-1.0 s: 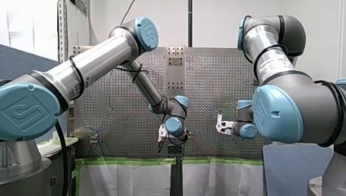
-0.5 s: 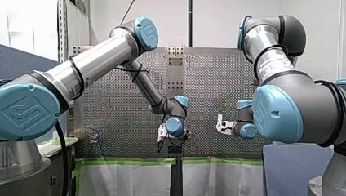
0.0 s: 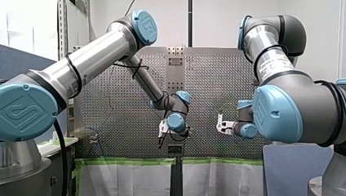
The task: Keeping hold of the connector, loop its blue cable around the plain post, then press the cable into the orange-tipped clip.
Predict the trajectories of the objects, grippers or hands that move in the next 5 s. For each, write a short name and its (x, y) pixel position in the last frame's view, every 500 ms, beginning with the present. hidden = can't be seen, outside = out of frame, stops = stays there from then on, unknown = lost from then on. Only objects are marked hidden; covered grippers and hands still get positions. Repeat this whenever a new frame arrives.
blue cable with connector: (183, 139) (182, 135) (181, 130) (178, 127) (175, 123) (173, 120) (171, 118) stops
robot's left gripper: (186, 132) (184, 125) (182, 116) (176, 107) (170, 103) (163, 97) (156, 96) stops
robot's right gripper: (226, 126) (226, 126) (227, 126) (230, 122) (231, 119) stops

